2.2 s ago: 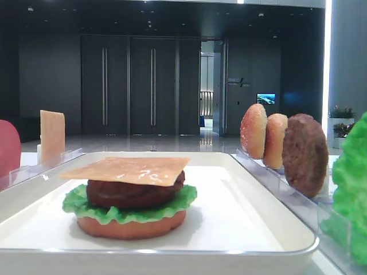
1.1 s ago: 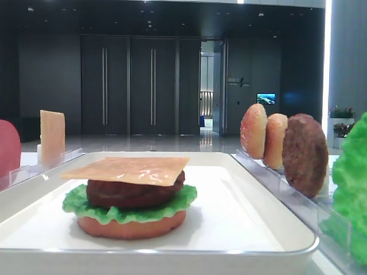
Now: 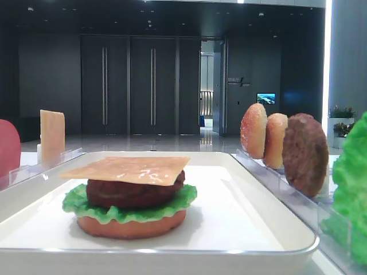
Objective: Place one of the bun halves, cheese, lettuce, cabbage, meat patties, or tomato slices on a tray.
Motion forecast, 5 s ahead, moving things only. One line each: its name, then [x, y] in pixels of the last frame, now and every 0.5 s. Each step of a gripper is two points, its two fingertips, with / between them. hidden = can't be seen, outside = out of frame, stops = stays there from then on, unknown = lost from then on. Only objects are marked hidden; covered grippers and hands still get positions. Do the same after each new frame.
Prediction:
robot's right gripper: outside [352, 1]/outside [303, 26]/[324, 29] [271, 27]/[292, 31] [250, 54]/[274, 58] [240, 72]/[267, 77] [234, 83]/[260, 87] [234, 101]/[259, 105] [233, 106]/[259, 110] [233, 106]/[259, 110] [231, 113]/[257, 117]

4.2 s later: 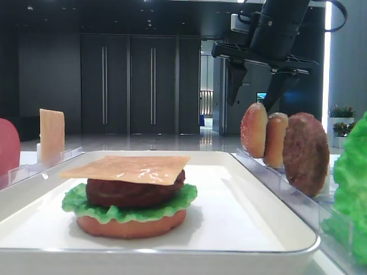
sesame top bun half: [253, 131] [253, 130] [252, 130] [251, 129] [251, 119] [253, 98] [253, 71] [249, 46] [220, 14] [163, 25] [124, 51]
robot's right gripper: [233, 106]/[259, 110] [233, 105]/[259, 109] [232, 114]/[255, 118] [240, 115]/[251, 116] [239, 111]/[249, 113] [238, 79]/[248, 82] [247, 70]/[259, 73] [244, 34]/[256, 40] outside outside outside/[131, 19]

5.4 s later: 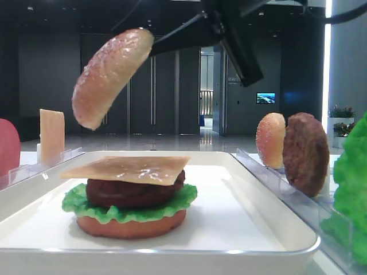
sesame top bun half: [112, 77] [124, 88] [130, 94] [130, 95] [128, 103] [121, 119] [118, 122] [121, 123] [124, 124] [130, 128] [138, 132]
robot's right gripper: [113, 36]/[125, 55] [129, 60]/[140, 77] [131, 60]/[142, 76] [131, 60]/[142, 76] [128, 79]/[139, 94] [124, 85]/[135, 101] [121, 89]/[132, 105] [121, 88]/[133, 107] [124, 94]/[141, 117] [124, 97]/[145, 125] [128, 104]/[156, 138]

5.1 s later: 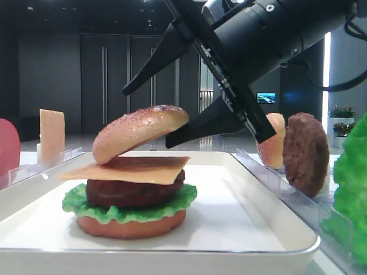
sesame top bun half: [140, 133] [148, 139] [150, 141] [152, 146] [153, 151] stops
robot's right gripper: [127, 103]/[158, 140] [136, 114]/[172, 150] [146, 123]/[184, 158] [152, 130]/[195, 159] [157, 119]/[200, 146] [203, 69]/[244, 88] [309, 25]/[348, 30] outside outside outside outside

